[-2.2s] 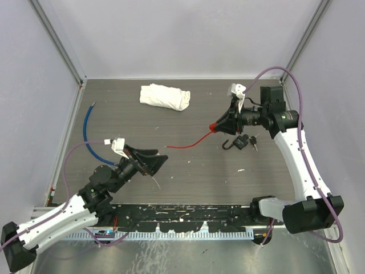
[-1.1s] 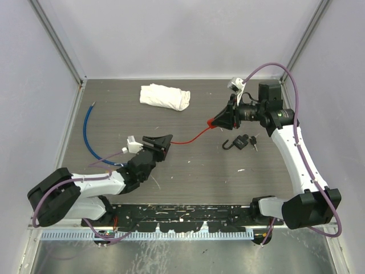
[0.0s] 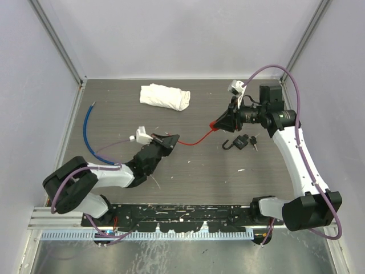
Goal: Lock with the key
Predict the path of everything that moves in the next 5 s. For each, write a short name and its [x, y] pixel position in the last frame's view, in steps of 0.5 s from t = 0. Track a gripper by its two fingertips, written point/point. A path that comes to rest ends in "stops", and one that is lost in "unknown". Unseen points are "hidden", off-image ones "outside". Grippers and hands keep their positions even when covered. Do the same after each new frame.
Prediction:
red cable padlock: [196, 137] [201, 143] [197, 147] [197, 144] [201, 145] [201, 141] [194, 136] [201, 133] [200, 130] [198, 131] [199, 134]
small silver key: [224, 131] hidden hidden hidden hidden hidden [218, 136] hidden hidden hidden hidden
robot's left gripper: [177, 136]/[178, 135] [185, 138]/[186, 138] [189, 137]/[190, 138] [188, 133]/[188, 134] [193, 138]/[193, 139] [192, 132]/[193, 131] [181, 121]/[182, 121] [190, 123]/[191, 123] [193, 120]/[194, 120] [180, 113]/[181, 113] [180, 127]/[181, 126]
robot's right gripper: [214, 125]/[215, 122] [212, 129]/[213, 126] [207, 136]/[208, 134] [207, 131]/[208, 131] [208, 129]/[208, 129] [209, 124]/[210, 125] [209, 131]/[210, 132] [212, 117]/[213, 119] [208, 115]/[209, 116] [212, 122]/[213, 121] [209, 121]/[211, 119]

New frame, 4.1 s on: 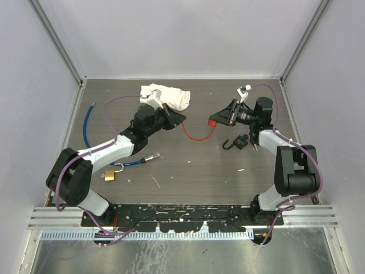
red cable padlock: [197, 129] [198, 132] [199, 135] [194, 134] [184, 126] [181, 116] [174, 100] [175, 91] [173, 82] [173, 74] [173, 73]
small silver key: hidden hidden hidden hidden hidden [206, 139] hidden [195, 120] hidden hidden [203, 113]
robot's left gripper: [184, 117]/[185, 117] [181, 116]/[181, 116] [186, 130]/[187, 130] [189, 130]/[189, 131] [169, 105]/[169, 105] [170, 86]/[171, 86] [167, 74]/[167, 73] [165, 66]/[165, 66] [161, 52]/[161, 52] [161, 44]/[161, 44] [154, 42]/[154, 42]
robot's right gripper: [210, 117]/[210, 118] [213, 122]/[214, 121] [205, 121]/[207, 119] [204, 123]/[205, 121] [203, 140]/[204, 139] [201, 128]/[201, 126] [202, 121]/[201, 114] [196, 116]/[196, 111] [192, 114]/[190, 108] [190, 103]/[185, 98] [194, 103]/[188, 97]

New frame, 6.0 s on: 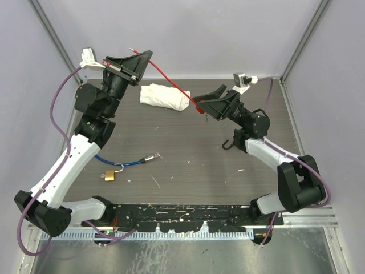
red cable padlock: [171, 82] [169, 82] [169, 82] [171, 81] [174, 81] [174, 86] [173, 91] [175, 103] [186, 135] [189, 151] [189, 155]
small silver key: [206, 118] [203, 119] [204, 120] [202, 120] [198, 121] hidden hidden hidden hidden hidden hidden
robot's left gripper: [150, 51]/[150, 51] [148, 50]/[148, 49] [147, 50]/[147, 49] [151, 50]/[151, 49] [156, 48]/[156, 47] [157, 45]/[156, 45] [156, 45]/[156, 44] [166, 77]/[167, 77] [187, 143]/[188, 144] [188, 152]/[188, 153] [190, 156]/[191, 157]
robot's right gripper: [197, 102]/[192, 98] [197, 105]/[193, 101] [196, 105]/[194, 102] [197, 109]/[193, 105] [193, 110]/[189, 107] [191, 110]/[188, 108] [192, 109]/[191, 108] [195, 122]/[195, 118] [197, 135]/[197, 130] [200, 149]/[198, 145] [197, 153]/[195, 149]

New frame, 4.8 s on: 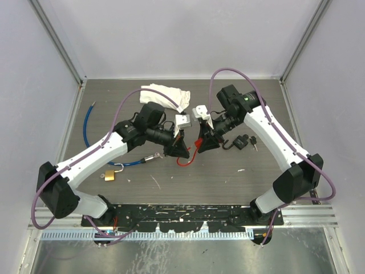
red cable padlock: [189, 155] [189, 156] [188, 158] [188, 158] [188, 159] [189, 160] [187, 160] [184, 162] [185, 164] [187, 163] [188, 162]
robot's left gripper: [190, 156]/[190, 156] [191, 157]/[191, 158] [190, 159]/[191, 160] [190, 160]/[190, 161] [191, 161]/[191, 162] [191, 162]/[191, 162] [193, 162]/[193, 163] [189, 162]/[189, 163] [189, 164]/[189, 165] [192, 160]/[192, 161] [193, 158]/[193, 159]
robot's right gripper: [198, 152]/[196, 147] [197, 154]/[195, 150] [197, 156]/[195, 152] [197, 156]/[195, 152] [196, 156]/[194, 152] [195, 158]/[193, 154] [195, 159]/[193, 155] [191, 162]/[189, 157] [193, 165]/[191, 161] [195, 161]/[194, 157] [196, 159]/[195, 154]

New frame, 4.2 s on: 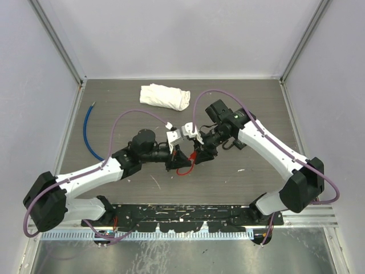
robot's right gripper: [195, 164]/[193, 159] [195, 160]/[194, 156] [197, 161]/[195, 153] [195, 163]/[191, 146] [206, 150]/[204, 132] [210, 156]/[206, 140] [208, 152]/[205, 140] [207, 150]/[208, 141] [203, 147]/[206, 142] [199, 148]/[201, 146] [199, 148]/[199, 148]

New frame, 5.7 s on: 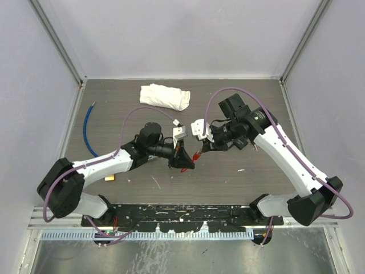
robot's left gripper: [195, 166]/[195, 167] [195, 166]/[195, 166] [194, 164]/[194, 165] [194, 165]/[194, 166] [194, 165]/[194, 166] [194, 166]/[194, 167] [196, 168]/[196, 168] [196, 164]/[196, 165] [195, 163]/[194, 163] [193, 163]/[193, 163] [192, 159]/[192, 159]
robot's right gripper: [202, 151]/[202, 151] [208, 150]/[205, 140] [203, 155]/[204, 142] [203, 153]/[205, 143] [203, 153]/[204, 147] [203, 152]/[203, 152] [206, 152]/[206, 152] [207, 149]/[207, 149] [207, 149]/[207, 148] [208, 154]/[207, 154] [206, 151]/[206, 151]

